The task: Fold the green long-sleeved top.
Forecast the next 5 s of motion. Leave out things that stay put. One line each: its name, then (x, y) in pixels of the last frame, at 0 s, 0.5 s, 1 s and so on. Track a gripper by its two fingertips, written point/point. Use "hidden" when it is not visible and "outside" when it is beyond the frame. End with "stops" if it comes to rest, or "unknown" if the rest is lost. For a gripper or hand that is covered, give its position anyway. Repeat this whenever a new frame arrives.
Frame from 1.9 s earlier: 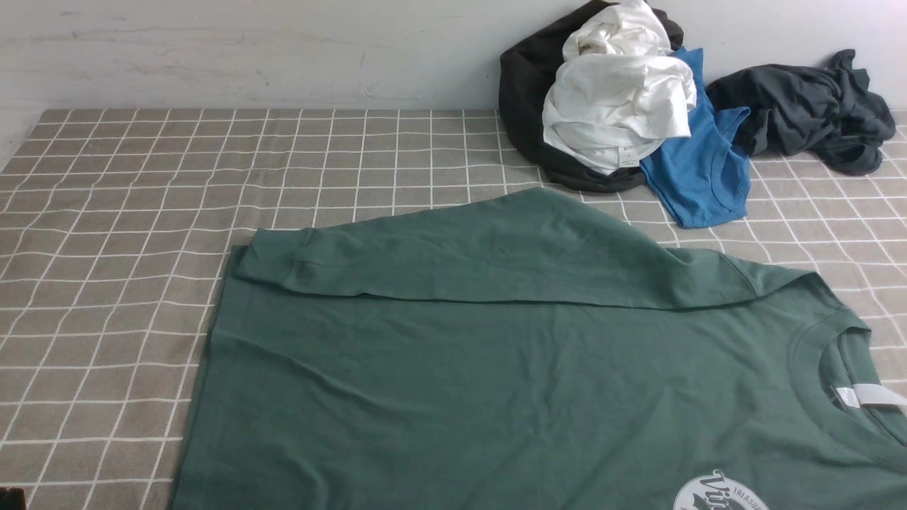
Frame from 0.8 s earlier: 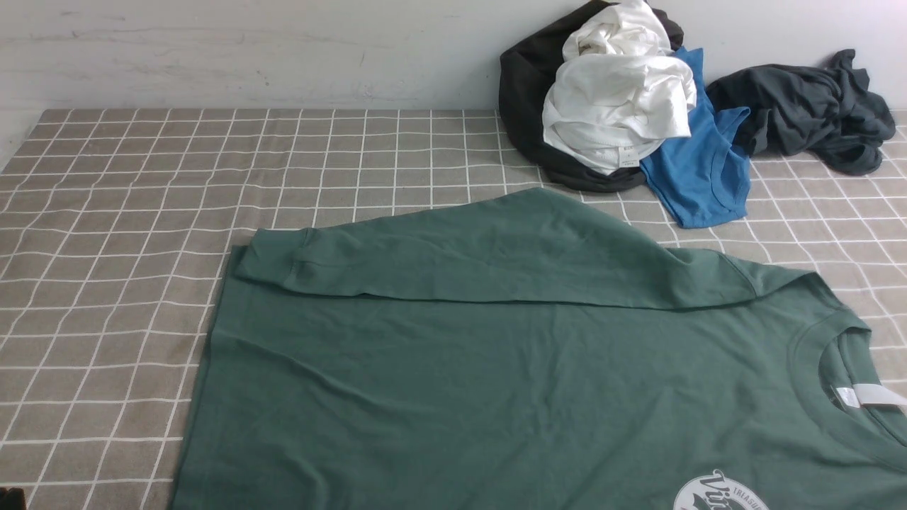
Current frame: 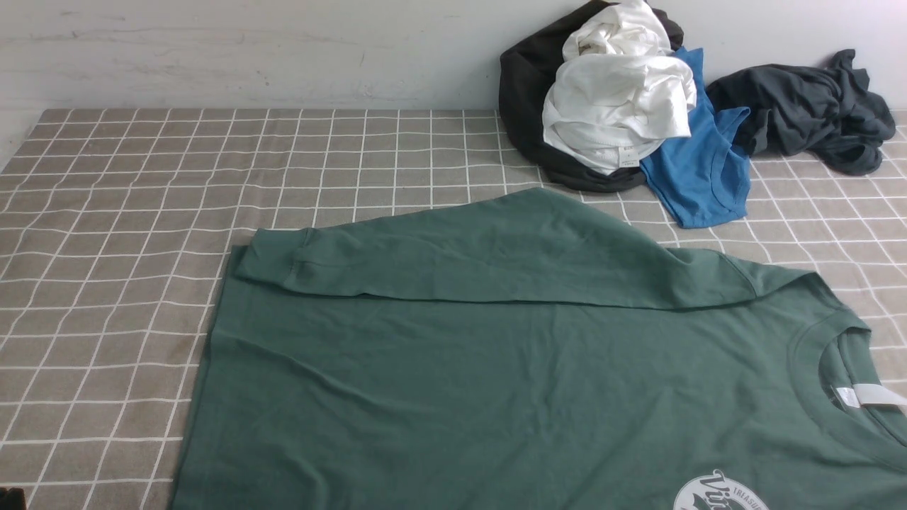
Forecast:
robot's left gripper: (8, 509)/(8, 509) (53, 474)/(53, 474) (80, 472)/(80, 472) (70, 465)/(70, 465) outside outside outside outside (236, 387)/(238, 389) (238, 377)/(254, 388) (224, 257)/(278, 275)
robot's right gripper: outside outside outside outside (781, 458)/(781, 457) outside outside outside outside outside (801, 456)/(802, 456)

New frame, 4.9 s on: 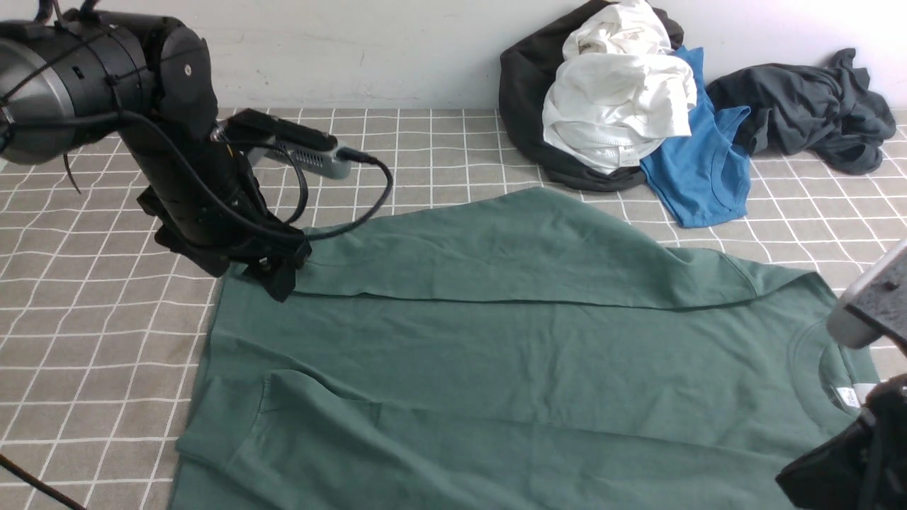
robot's left gripper: (228, 274)/(282, 296) (222, 261)/(272, 271) (252, 265)/(291, 269) (266, 273)/(270, 273) (239, 251)/(242, 252) (182, 444)/(185, 444) (158, 506)/outside outside outside outside outside
robot's right gripper: (789, 492)/(790, 491) (766, 338)/(766, 337) (743, 368)/(744, 368) (743, 371)/(744, 370) (744, 375)/(745, 374) (757, 376)/(757, 375) (709, 460)/(710, 459) (752, 502)/(752, 501) stops

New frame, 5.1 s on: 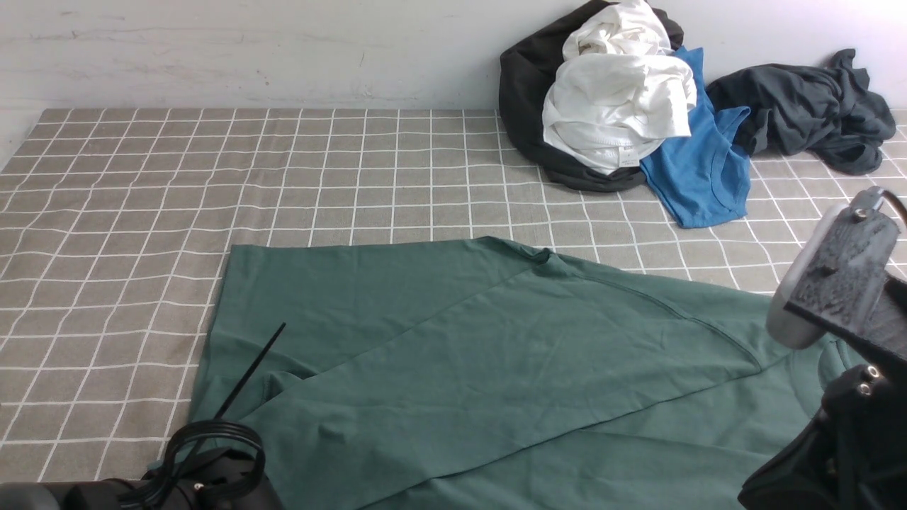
robot's right gripper: (758, 500)/(758, 499) (759, 499)/(759, 498) (753, 490)/(754, 489) (752, 489)/(753, 488) (752, 488)/(752, 487) (752, 487)/(753, 486) (751, 486)/(752, 485) (751, 486)/(752, 485) (751, 486)/(752, 485) (770, 494)/(778, 475) outside/(813, 475)

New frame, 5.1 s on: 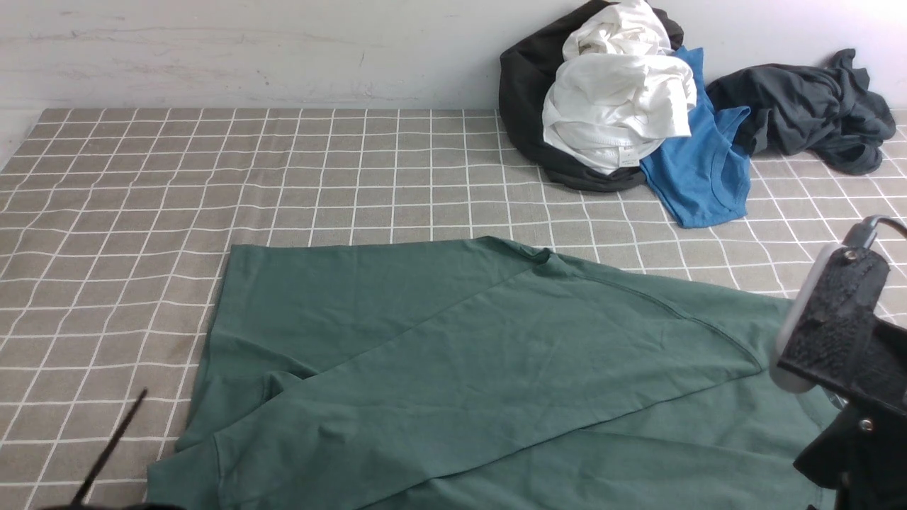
robot's right gripper: outside/(810, 474) outside/(796, 470) outside/(794, 473) outside/(792, 475) outside/(794, 480) outside/(792, 479) outside/(792, 479) outside/(808, 477) outside outside outside

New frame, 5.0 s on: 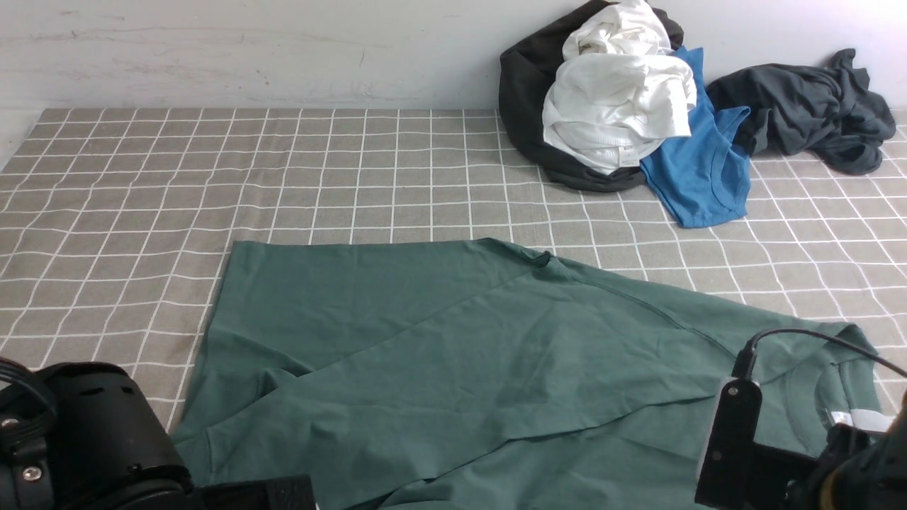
green long-sleeved top: (516, 394) (513, 382) (507, 353) (510, 320) stops
robot's left gripper: outside (156, 494)/(156, 498) (211, 296)/(212, 298) (245, 212)/(246, 213) (265, 222)/(267, 226) (217, 194)/(241, 216) (255, 247)/(261, 250) (265, 250)/(265, 250) (253, 272)/(253, 272) (268, 333)/(268, 333) (274, 334)/(274, 334)
robot's right gripper: outside (781, 393)/(781, 392) (750, 275)/(750, 274) (715, 227)/(716, 227) (688, 234)/(689, 233) (676, 209)/(702, 198) (543, 278)/(556, 268) (602, 193)/(619, 187) (776, 147)/(800, 143) (829, 299)/(872, 306) (791, 343)/(832, 346)

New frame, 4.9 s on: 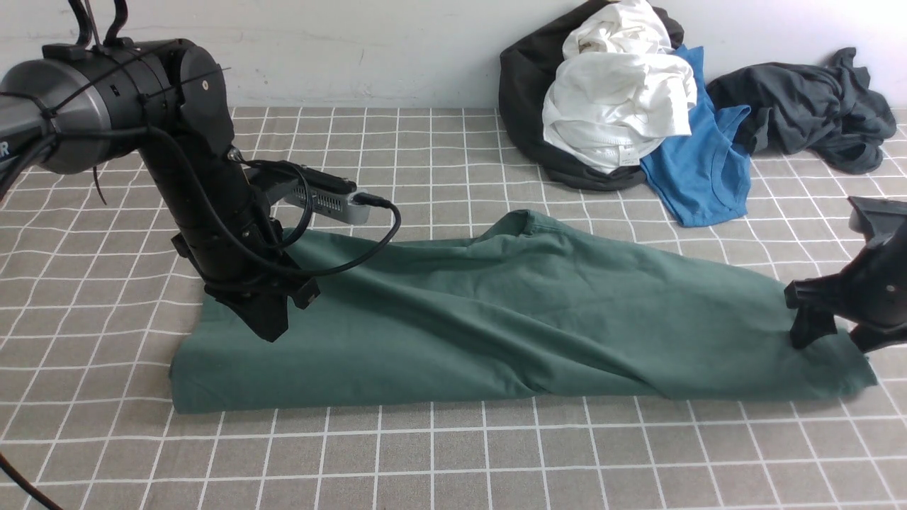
green long-sleeved top: (502, 319) (514, 313) (526, 307) (530, 306) (522, 314) (516, 320) stops
robot's left gripper: (274, 334)/(274, 334) (271, 318)/(271, 318) (228, 202)/(228, 202) (176, 145)/(176, 145) (151, 227)/(151, 227) (19, 421)/(19, 421) outside outside stops
robot's right gripper: (794, 346)/(844, 351) (861, 300)/(873, 299) (796, 46)/(808, 44) (421, 207)/(430, 204) (405, 179)/(453, 155) (571, 231)/(576, 227) (817, 215)/(817, 215) outside outside outside outside

